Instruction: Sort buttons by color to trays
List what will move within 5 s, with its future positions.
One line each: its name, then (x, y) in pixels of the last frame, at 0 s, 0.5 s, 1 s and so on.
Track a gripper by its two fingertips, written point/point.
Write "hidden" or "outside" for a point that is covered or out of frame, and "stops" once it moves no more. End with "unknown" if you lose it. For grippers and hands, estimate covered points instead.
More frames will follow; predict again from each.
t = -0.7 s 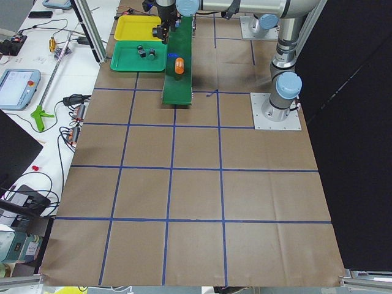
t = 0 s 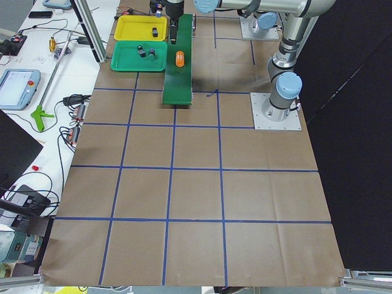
orange cylinder: (180, 59) (180, 53) (180, 48) (180, 43) (181, 38) (181, 33) (182, 29) (182, 24) (182, 19) (182, 14) hidden
robot's right gripper: (156, 13)/(151, 12) (143, 24)/(138, 23) (152, 19)/(139, 17) (172, 8)/(159, 9) (185, 6)/(172, 6) (190, 1)/outside outside outside outside outside outside

